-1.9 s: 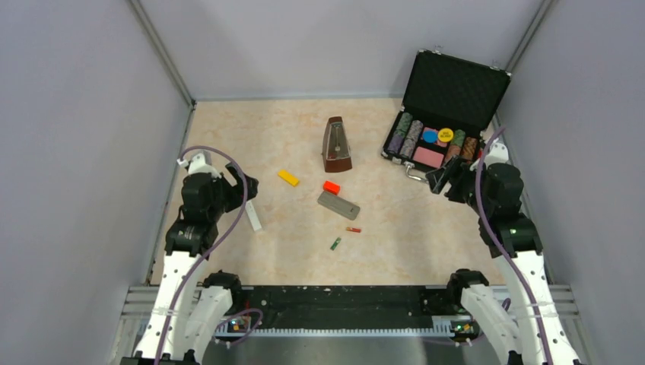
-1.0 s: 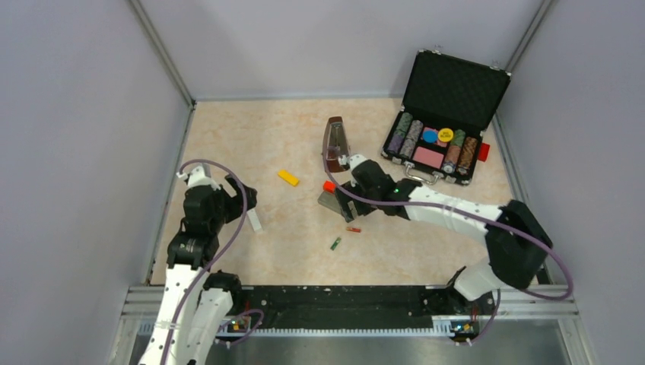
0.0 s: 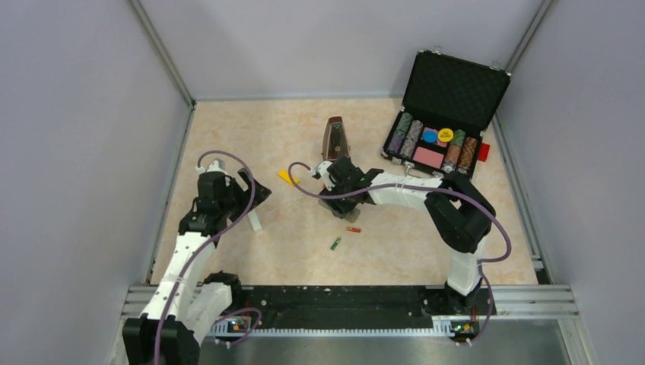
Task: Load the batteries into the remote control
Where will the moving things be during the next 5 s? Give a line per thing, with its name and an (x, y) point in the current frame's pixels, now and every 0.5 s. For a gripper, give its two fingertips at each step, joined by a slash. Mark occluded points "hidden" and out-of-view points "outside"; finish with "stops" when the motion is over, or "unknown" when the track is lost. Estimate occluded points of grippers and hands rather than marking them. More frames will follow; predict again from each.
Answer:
grey remote control: (340, 208) (327, 198) (323, 203) (320, 200) (314, 194) (309, 188) stops
grey battery cover: (350, 214) (338, 206) (333, 211) (330, 207) (325, 201) (320, 195) stops
robot's left gripper: (250, 206)/(269, 191) (281, 196)/(293, 186) (302, 197)/(311, 188) (312, 198)/(317, 192) (314, 197)/(316, 194) (301, 181)/(303, 180) (297, 180)/(300, 178) stops
robot's right gripper: (336, 213)/(344, 203) (323, 204)/(332, 194) (317, 208)/(325, 199) (317, 209)/(324, 200) (312, 211)/(329, 195) (331, 193)/(339, 194) (324, 185)/(329, 188) (320, 184)/(325, 188) (319, 189)/(325, 193) stops

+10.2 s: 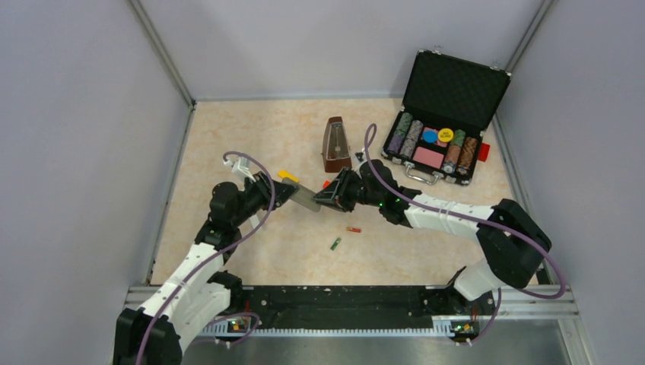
grey remote control: (300, 195) (300, 195) (299, 195) (297, 190) (296, 186) (295, 186) (296, 191) (296, 194) (293, 211) (289, 204) (286, 201)
grey battery cover: (311, 202) (311, 202) (310, 202) (309, 196) (307, 193) (305, 193) (306, 198) (306, 200) (324, 218) (354, 239) (356, 240)
robot's left gripper: (294, 187)/(298, 186) (294, 187)/(297, 186) (293, 188)/(296, 186) (292, 183)/(295, 181) (290, 179)/(292, 176) (289, 179)/(292, 177) (292, 185)/(295, 183) (290, 186)/(295, 183) (287, 203)/(292, 200) (284, 196)/(289, 195) (281, 191)/(286, 190)
robot's right gripper: (314, 197)/(317, 200) (315, 198)/(319, 201) (315, 198)/(318, 201) (313, 192)/(315, 195) (311, 186)/(313, 189) (310, 188)/(312, 191) (310, 195)/(312, 198) (311, 195)/(313, 198) (315, 186)/(318, 189) (331, 194)/(339, 196) (347, 219)/(357, 215)

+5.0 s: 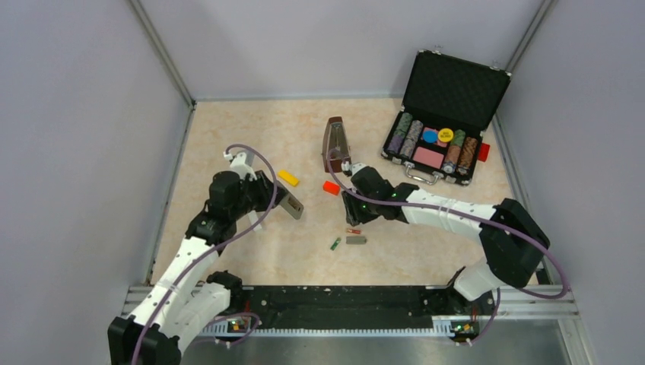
grey remote control: (286, 201) (276, 195) (262, 197) (262, 196) (264, 196) (267, 195) (270, 195) (287, 199) (305, 203) (313, 205) (313, 205)
green battery: (336, 243) (336, 243) (336, 243) hidden hidden hidden hidden hidden (309, 196) (312, 200) (316, 206)
robot's left gripper: (281, 191)/(286, 191) (269, 188)/(275, 187) (254, 192)/(259, 189) (255, 190)/(260, 187) (256, 189)/(261, 186) (256, 187)/(261, 184) (263, 187)/(268, 184) (291, 192)/(295, 191) (303, 190)/(306, 187) (307, 196)/(309, 192) (308, 194)/(310, 190)
robot's right gripper: (348, 219)/(358, 215) (335, 233)/(341, 226) (330, 240)/(331, 228) (335, 248)/(333, 236) (330, 242)/(329, 238) (324, 241)/(324, 240) (322, 235)/(322, 234) (326, 205)/(327, 204) (315, 192)/(315, 191) (312, 197)/(313, 196) (312, 198)/(313, 197)

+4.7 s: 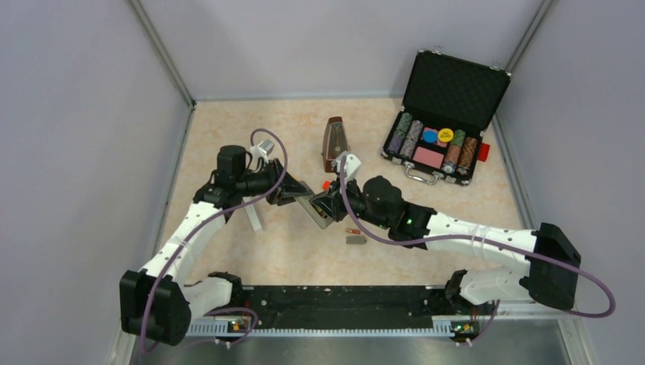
grey remote control: (313, 205) (313, 205) (313, 205) (313, 197) (312, 189) (312, 183) (311, 182) (309, 182) (309, 185) (294, 196) (282, 199)
green battery: (315, 205) (316, 207) (317, 208) (317, 201) (316, 193) (316, 186) (316, 186) (315, 186) (314, 189) (300, 199) (288, 201)
robot's left gripper: (308, 194)/(310, 191) (308, 194)/(310, 190) (307, 195)/(310, 191) (307, 193)/(309, 190) (304, 178)/(307, 175) (303, 172)/(305, 169) (303, 172)/(305, 169) (302, 174)/(304, 170) (301, 175)/(303, 172) (286, 185)/(290, 183) (272, 191)/(277, 187)
robot's right gripper: (313, 198)/(313, 197) (313, 200)/(313, 199) (312, 203)/(316, 199) (313, 193)/(330, 183) (314, 181)/(336, 192) (310, 172)/(328, 190) (310, 178)/(323, 191) (313, 181)/(322, 191) (329, 171)/(344, 182) (351, 211)/(367, 203) (353, 229)/(359, 222)

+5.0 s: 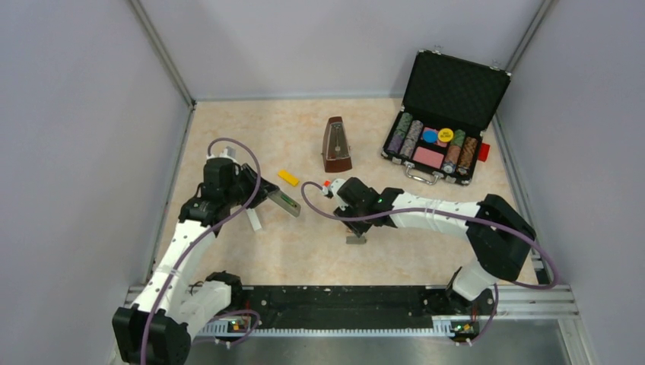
grey remote control: (281, 199) (280, 200) (282, 200) (303, 198) (332, 198) (348, 200) (351, 200) (352, 195) (353, 190) (350, 177) (350, 165)
green battery: (287, 201) (286, 202) (288, 202) (309, 200) (337, 201) (351, 203) hidden (358, 198) (357, 193) (356, 179) (355, 166)
red battery: hidden hidden hidden hidden (350, 205) hidden (355, 206) (356, 202) (356, 197) (355, 183) (354, 169)
robot's left gripper: (272, 191)/(276, 188) (271, 192)/(275, 188) (274, 192)/(277, 188) (293, 183)/(296, 180) (333, 185)/(334, 184) (347, 187)/(347, 186) (347, 189)/(347, 188) (347, 185)/(347, 183) (349, 183)/(349, 180) (348, 168)/(347, 165) (344, 155)/(343, 152)
robot's right gripper: (353, 229)/(359, 221) (352, 232)/(356, 225) (354, 229)/(354, 228) (340, 204)/(340, 204) (349, 205)/(350, 204) (357, 214)/(358, 213) (353, 208)/(354, 208) (345, 208)/(356, 203) (358, 187)/(375, 184) (365, 184)/(390, 188) (360, 171)/(380, 179)

